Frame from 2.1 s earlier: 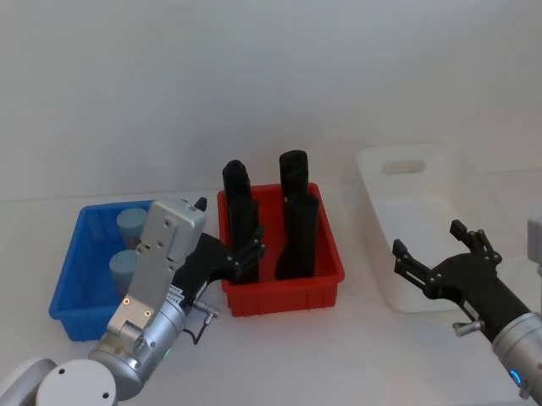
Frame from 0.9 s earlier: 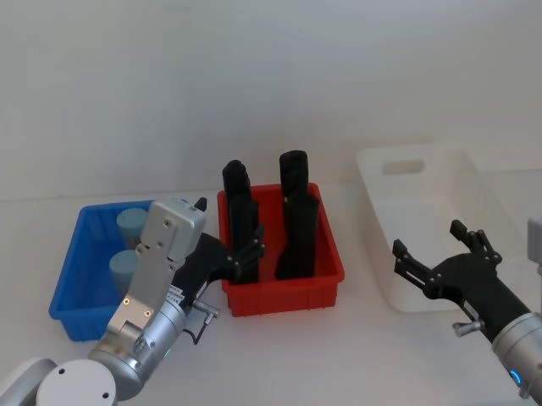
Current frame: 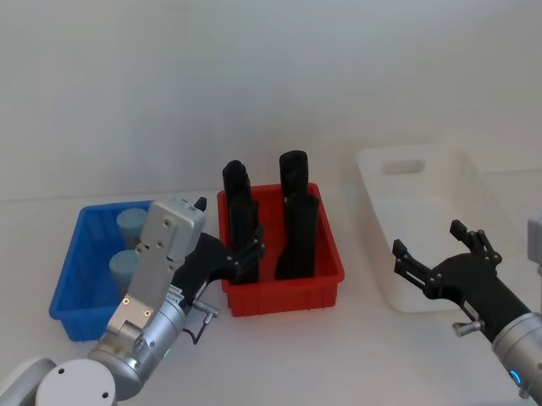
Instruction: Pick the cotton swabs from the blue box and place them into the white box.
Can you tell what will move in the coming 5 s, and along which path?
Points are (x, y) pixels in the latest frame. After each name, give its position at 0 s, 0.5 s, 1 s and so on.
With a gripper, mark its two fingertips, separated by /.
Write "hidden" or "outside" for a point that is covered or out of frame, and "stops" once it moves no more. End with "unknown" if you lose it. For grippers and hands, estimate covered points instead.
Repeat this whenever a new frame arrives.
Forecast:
cotton swab jar with blue lid: (130, 274) (130, 274) (130, 274) (130, 274) (130, 274) (130, 274) (130, 274) (130, 274) (130, 274) (135, 253) (150, 226)
robot's left gripper: (202, 205)/(257, 231) (188, 204)/(242, 228) (164, 206)/(215, 223) (136, 213)/(186, 226) (113, 229)/(163, 239) (100, 244)/(149, 254) (99, 254)/(147, 263) (105, 258)/(148, 265) (113, 259)/(144, 264) (115, 236)/(147, 243) (131, 201)/(164, 212)

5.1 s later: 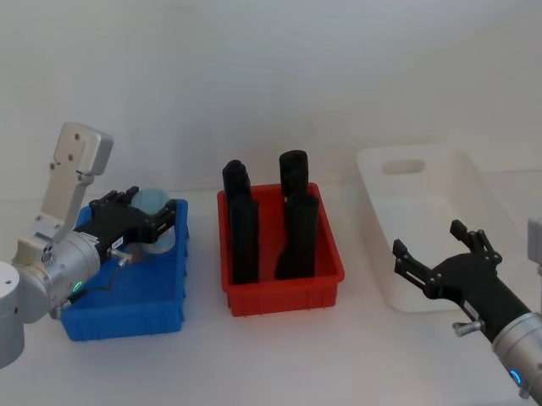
cotton swab jar with blue lid: (153, 221) (185, 214) (226, 217) (238, 220) (249, 223) stops
robot's left gripper: (135, 196)/(168, 208) (168, 183)/(199, 200) (211, 186)/(240, 206) (231, 189)/(259, 211) (237, 190)/(264, 213) stops
robot's right gripper: (397, 245)/(451, 226) (397, 245)/(452, 226) (397, 245)/(451, 226) (397, 245)/(452, 226) (378, 250)/(430, 225) (331, 263)/(378, 227) (284, 278)/(324, 231) (264, 273)/(301, 223) (253, 263)/(288, 215) (245, 252)/(275, 213) (242, 243)/(263, 216)

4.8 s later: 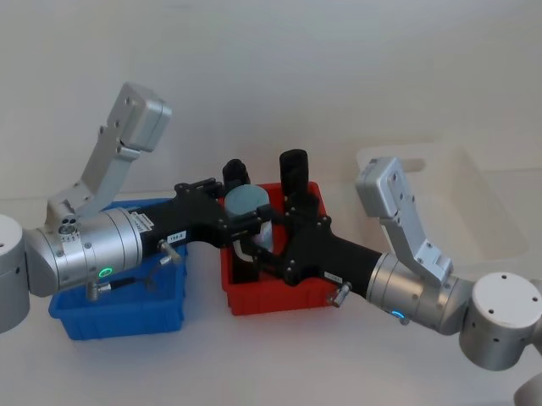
cotton swab jar with blue lid: (249, 222) (252, 220) (255, 217) (289, 206) (351, 187) (408, 176) (426, 185) (426, 248) (429, 264) stops
robot's right gripper: (244, 244)/(265, 216) (241, 240)/(262, 213) (245, 237)/(267, 211) (281, 225)/(304, 201) (342, 204)/(368, 185) (400, 189)/(429, 175) (416, 197)/(445, 186) (408, 211)/(441, 198) (402, 210)/(446, 193) (410, 187)/(457, 169) (414, 180)/(462, 161)

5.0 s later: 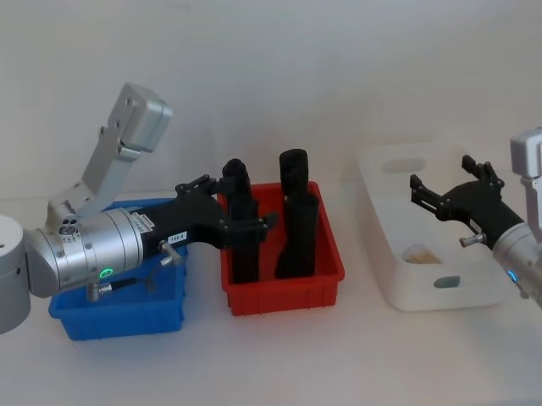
robot's left gripper: (231, 186)/(272, 220) (227, 189)/(271, 223) (218, 194)/(267, 226) (209, 201)/(261, 229) (202, 206)/(258, 232) stops
robot's right gripper: (414, 180)/(462, 161) (410, 196)/(460, 177) (404, 220)/(456, 200) (398, 242)/(452, 222) (397, 245)/(452, 226) (397, 245)/(452, 226) (396, 245)/(449, 225) (377, 239)/(426, 217) (338, 230)/(381, 205) (306, 226)/(345, 198) (283, 227)/(317, 199)

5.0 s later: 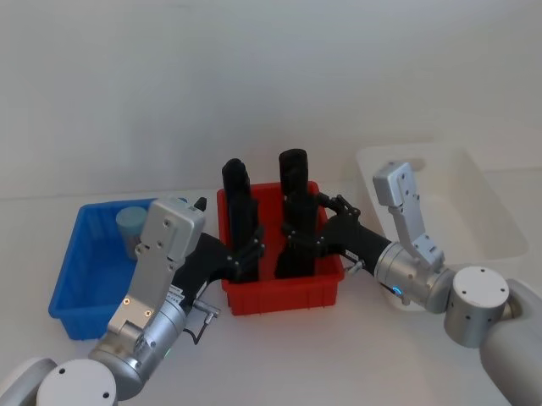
cotton swab jar with blue lid: hidden hidden hidden hidden (429, 266) (429, 266) (429, 266) (429, 266) (429, 266) (444, 264) (448, 264)
rolled black fabric bundle: (299, 238) (298, 238) (299, 227) (302, 214) (308, 182) (330, 162) (376, 164) (410, 176) (411, 207) (424, 228) (442, 243)
robot's right gripper: (283, 227)/(317, 199) (272, 225)/(300, 201) (278, 217)/(293, 204) (289, 189)/(302, 179) (299, 154)/(312, 145) (322, 132)/(337, 124) (366, 126)/(383, 120) (404, 141)/(422, 136) (402, 163)/(421, 157) (384, 172)/(424, 160) (378, 174)/(426, 159)

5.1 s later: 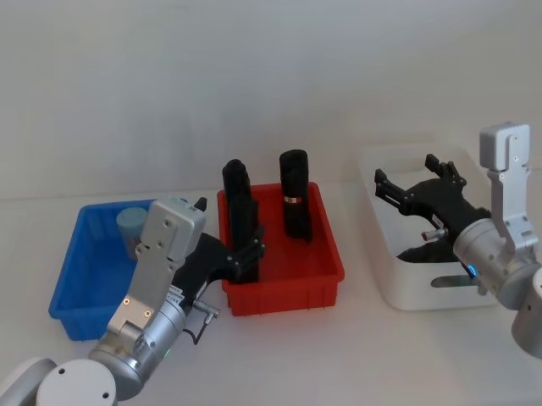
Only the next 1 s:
rolled black fabric bundle: (445, 246) (446, 261) (446, 262)

